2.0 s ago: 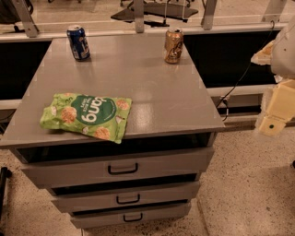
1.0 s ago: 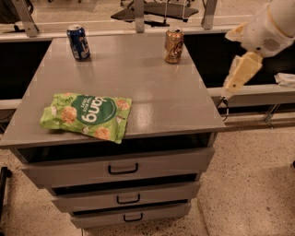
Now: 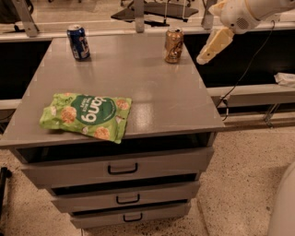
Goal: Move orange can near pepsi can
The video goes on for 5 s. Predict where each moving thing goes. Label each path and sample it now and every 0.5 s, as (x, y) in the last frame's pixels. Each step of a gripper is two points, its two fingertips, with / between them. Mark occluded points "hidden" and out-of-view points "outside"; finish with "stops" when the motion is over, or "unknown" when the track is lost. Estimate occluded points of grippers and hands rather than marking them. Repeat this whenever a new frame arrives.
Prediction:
orange can: (174, 46) (174, 46) (174, 46) (174, 46) (174, 46) (174, 46) (174, 46) (174, 46) (172, 46) (177, 39) (181, 29)
robot gripper: (200, 61)/(210, 10) (199, 60)/(210, 9) (200, 57)/(221, 10) (192, 56)/(212, 16) (184, 56)/(204, 22) (177, 56)/(200, 26) (170, 53)/(193, 29) (162, 51)/(183, 30) (162, 47)/(167, 36) (167, 39)/(172, 30) (171, 31)/(176, 22)

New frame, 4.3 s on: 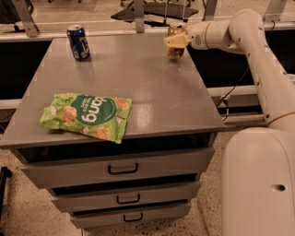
orange can: (176, 42) (180, 33) (177, 28) (167, 24) (147, 17) (115, 44) (104, 47) (97, 43) (95, 42) stops
robot gripper: (166, 41)/(171, 33) (170, 34)/(175, 25) (167, 29)/(172, 20) (156, 24)/(161, 16) (135, 16)/(141, 8) (103, 45)/(109, 35) (93, 47)/(98, 38) (86, 44)/(92, 35) (83, 43)/(90, 33) stops

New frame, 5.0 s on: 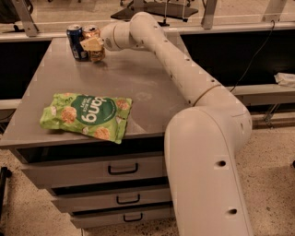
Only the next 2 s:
robot gripper: (82, 44)/(89, 35) (80, 49)/(93, 32) (77, 53)/(98, 30) (93, 49)/(115, 23) (122, 40)/(150, 9)

